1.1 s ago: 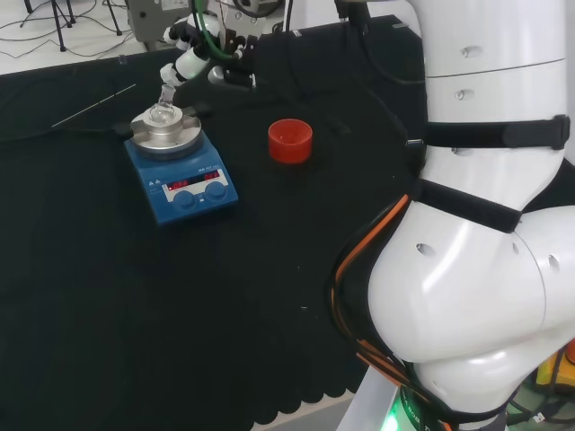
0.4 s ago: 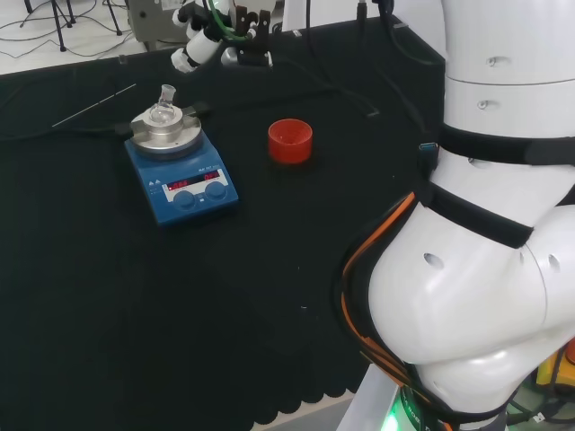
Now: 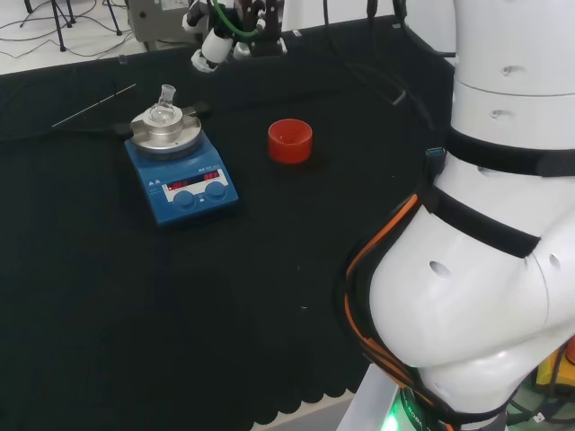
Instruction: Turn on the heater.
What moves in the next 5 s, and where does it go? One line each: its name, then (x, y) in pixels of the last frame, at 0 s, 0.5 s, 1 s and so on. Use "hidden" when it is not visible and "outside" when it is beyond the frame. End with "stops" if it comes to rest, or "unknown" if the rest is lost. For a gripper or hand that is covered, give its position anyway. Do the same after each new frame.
robot's hand: (211, 61) (235, 69) (242, 69) (236, 70) (234, 93) (230, 105) (221, 122) (215, 134) (213, 148) (212, 157) (211, 161)

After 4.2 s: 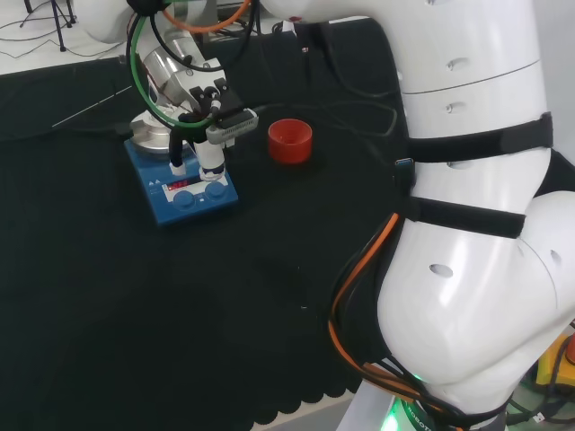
robot's hand: (212, 154) (212, 159) (212, 161) (214, 163) (217, 167) (217, 168) (217, 171) (216, 174) (213, 177) (214, 177) (213, 152)

